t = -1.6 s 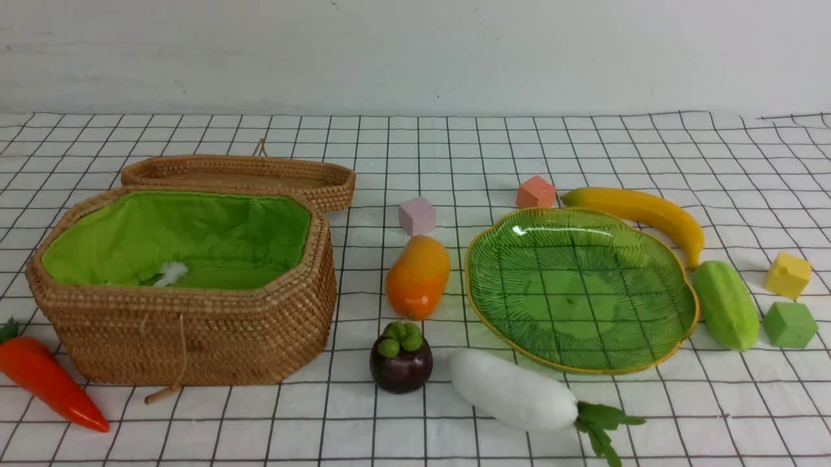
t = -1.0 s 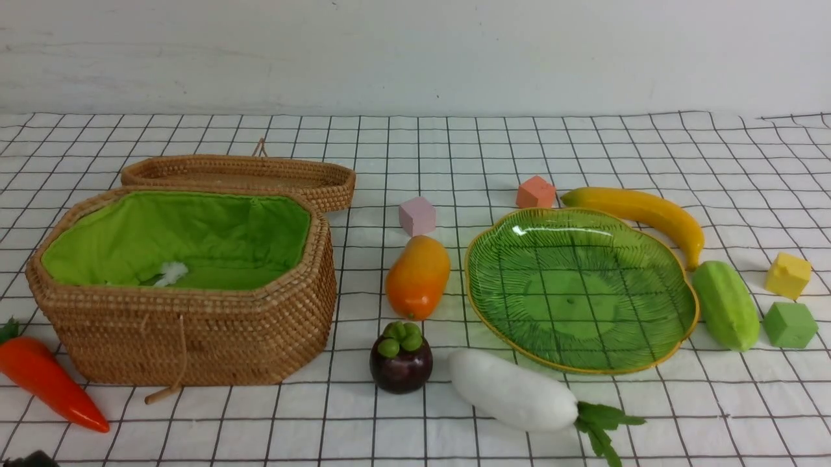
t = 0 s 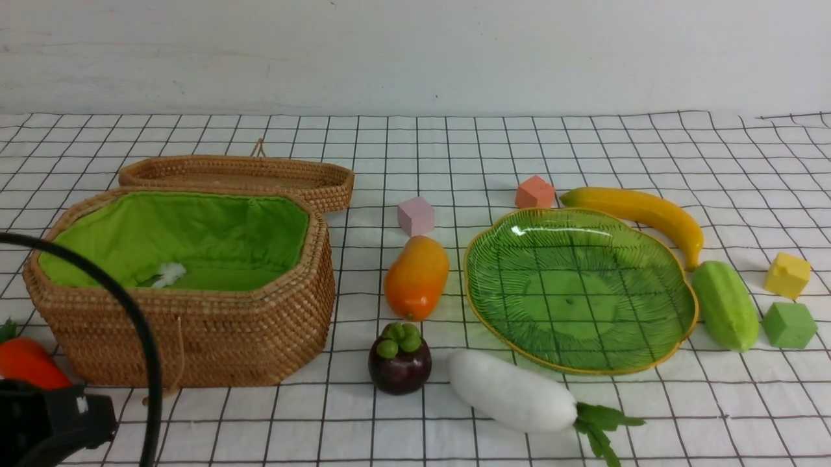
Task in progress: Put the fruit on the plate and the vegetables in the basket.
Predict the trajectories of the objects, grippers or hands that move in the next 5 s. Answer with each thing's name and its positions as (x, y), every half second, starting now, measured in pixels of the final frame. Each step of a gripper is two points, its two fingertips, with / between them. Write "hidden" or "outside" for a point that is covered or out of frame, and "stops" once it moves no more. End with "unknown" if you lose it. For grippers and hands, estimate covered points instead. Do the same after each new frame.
orange carrot: (47, 379) (47, 379) (47, 379) (47, 379) (47, 379) (47, 379) (44, 380) (40, 383) (29, 382) (14, 317) (79, 235)
robot's left gripper: (104, 421)/(104, 421) (45, 430)/(45, 430) (52, 386)/(52, 386) outside outside/(24, 424) (15, 451)/(85, 407) (22, 436)/(71, 407) (25, 436)/(87, 394) (43, 428)/(72, 408) outside/(4, 393) (76, 248)/(97, 278)
robot's right gripper: outside outside outside (797, 224)/(806, 220) (754, 233)/(762, 227) (753, 235)/(761, 228) (753, 238)/(761, 231) (751, 238)/(760, 230) (751, 242)/(759, 234) (750, 244)/(759, 236) (738, 264)/(744, 249)

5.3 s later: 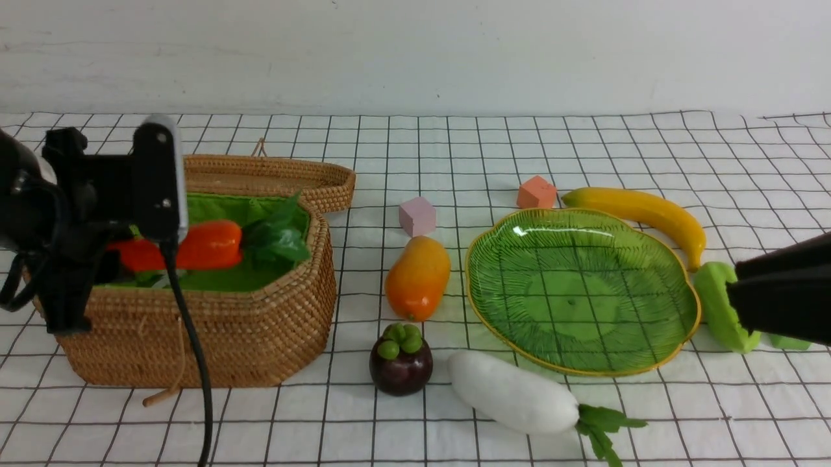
orange carrot: (195, 246) (211, 274) (218, 285) (218, 285) (218, 285) hidden (218, 285) (218, 285) (218, 285) (218, 285) hidden
purple mangosteen: (401, 361) (401, 361) (401, 361) (401, 361) (394, 360) (380, 363) (469, 326) (551, 304) (582, 312) (613, 320) (624, 300)
robot's left gripper: (122, 245)/(122, 276) (98, 195)/(117, 255) (248, 271)/(262, 278) (420, 320)/(445, 343) (397, 305)/(431, 357) (381, 339)/(412, 386) (406, 309)/(440, 355) (586, 279)/(631, 313) (573, 248)/(628, 290) (423, 250)/(448, 266) (402, 256)/(452, 289)
robot's right gripper: (738, 295)/(743, 279) (736, 278)/(741, 263) (749, 293)/(757, 282) outside outside outside outside outside outside outside outside

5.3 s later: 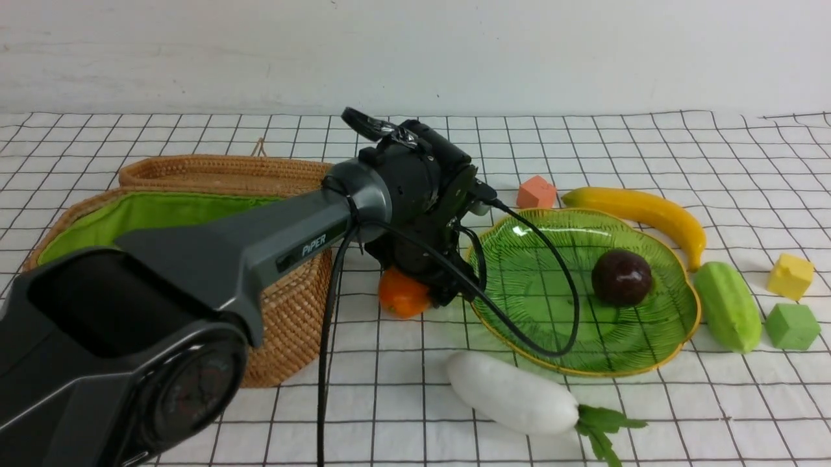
orange mango: (410, 276) (426, 209) (548, 306) (595, 314) (545, 311) (562, 310) (567, 317) stops
white radish: (527, 397) (527, 397) (527, 397) (527, 397) (527, 397) (527, 397) (527, 397) (530, 399) (534, 403) (275, 182) (221, 192)
robot's left gripper: (399, 270)/(440, 299) (419, 196)/(463, 229) (543, 258)/(582, 305) (516, 175)/(534, 185) (370, 78)/(370, 78) (199, 382)/(199, 382) (168, 405)/(168, 405) (167, 408)/(167, 408) (110, 395)/(110, 395) outside outside
robot's right gripper: outside outside outside outside (680, 301)/(694, 294) (512, 378)/(528, 355) (460, 397)/(482, 350) (464, 417)/(484, 371) (465, 429)/(485, 387) (172, 141)/(211, 94) (131, 163)/(176, 113)

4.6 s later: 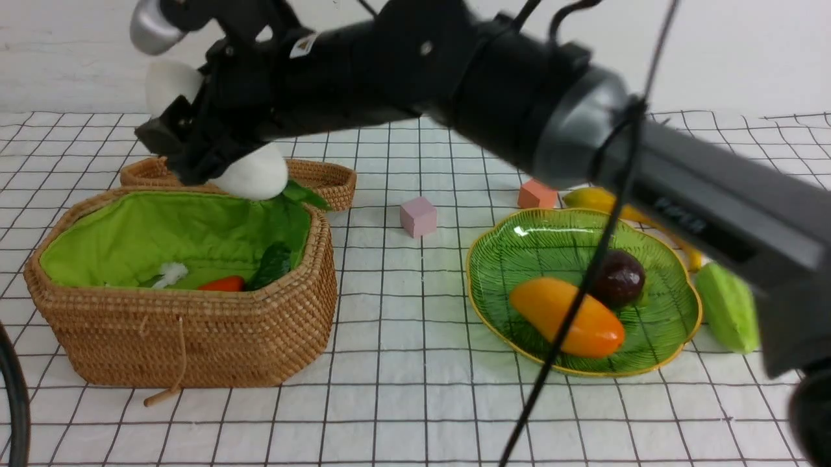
white radish: (223, 137) (221, 206) (219, 246) stops
green gourd: (727, 306) (727, 306) (727, 306) (727, 306) (727, 306) (727, 306) (728, 309) (750, 272) (771, 236) (772, 198) (673, 188)
robot's left gripper: outside outside (45, 326)/(45, 326) (167, 378)/(167, 378) (250, 437)/(250, 437) (247, 461)/(247, 461) (247, 465)/(247, 465) outside outside (216, 435)/(216, 436) (209, 398)/(210, 399)
robot's right gripper: (148, 141)/(187, 96) (132, 146)/(186, 94) (143, 182)/(160, 166) (429, 193)/(430, 193) (772, 249)/(777, 249) (705, 288)/(755, 291) (695, 309)/(741, 310) (693, 318)/(734, 320) (728, 283)/(775, 286) (730, 203)/(777, 207) (648, 199)/(691, 194)

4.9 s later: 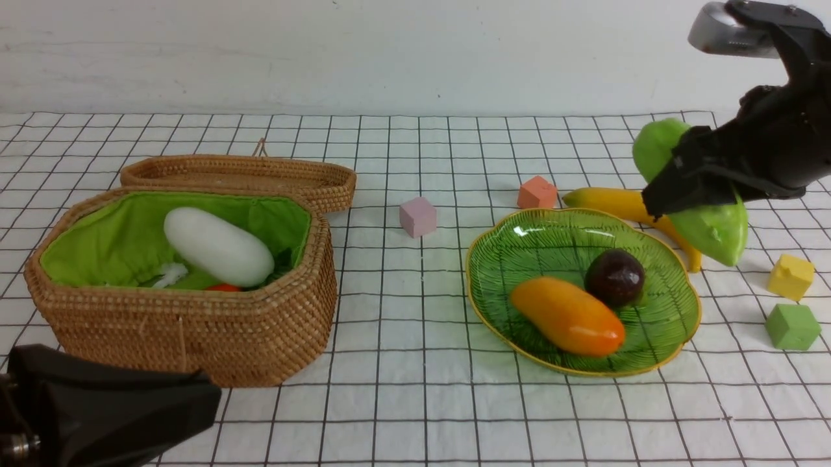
green gourd: (691, 192) (601, 172) (389, 123) (240, 140) (166, 171) (162, 170) (184, 192) (210, 271) stops
robot's left gripper: (209, 398)/(210, 399) (206, 395)/(207, 396) (84, 311)/(85, 312) outside outside outside outside outside (57, 306)/(60, 307) (106, 320)/(109, 322) (108, 301)/(111, 304)
robot's right gripper: (650, 200)/(692, 196) (623, 184)/(664, 179) (355, 136)/(389, 114) (154, 148)/(192, 116) (132, 208)/(166, 174) (135, 186)/(172, 154) (143, 172)/(189, 129) (241, 167)/(257, 152) (556, 26)/(557, 26) (774, 153)/(778, 153) (672, 207)/(704, 201)

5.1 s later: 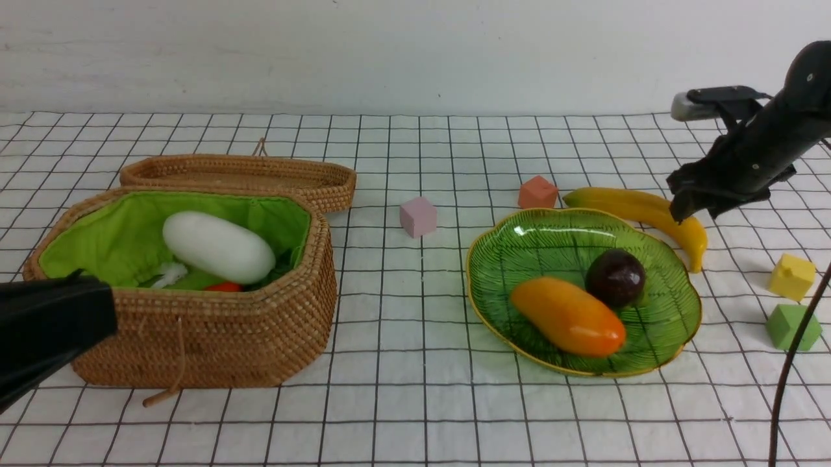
yellow banana: (644, 214) (647, 210) (643, 206) (647, 184) (631, 191) (592, 230) (575, 238) (559, 256) stops
robot's left gripper: (108, 301)/(111, 304) (108, 302)/(112, 305) (109, 320)/(113, 323) (98, 325)/(103, 329) (87, 324)/(93, 328) (82, 331)/(88, 337) (67, 324)/(74, 329) (17, 379)/(17, 379) outside outside outside
robot's right gripper: (674, 214)/(707, 209) (668, 235)/(700, 231) (670, 237)/(693, 234) (707, 157)/(734, 159) (647, 239)/(669, 226) (639, 246)/(657, 227) (659, 227)/(687, 199) (819, 263)/(819, 263) outside outside outside

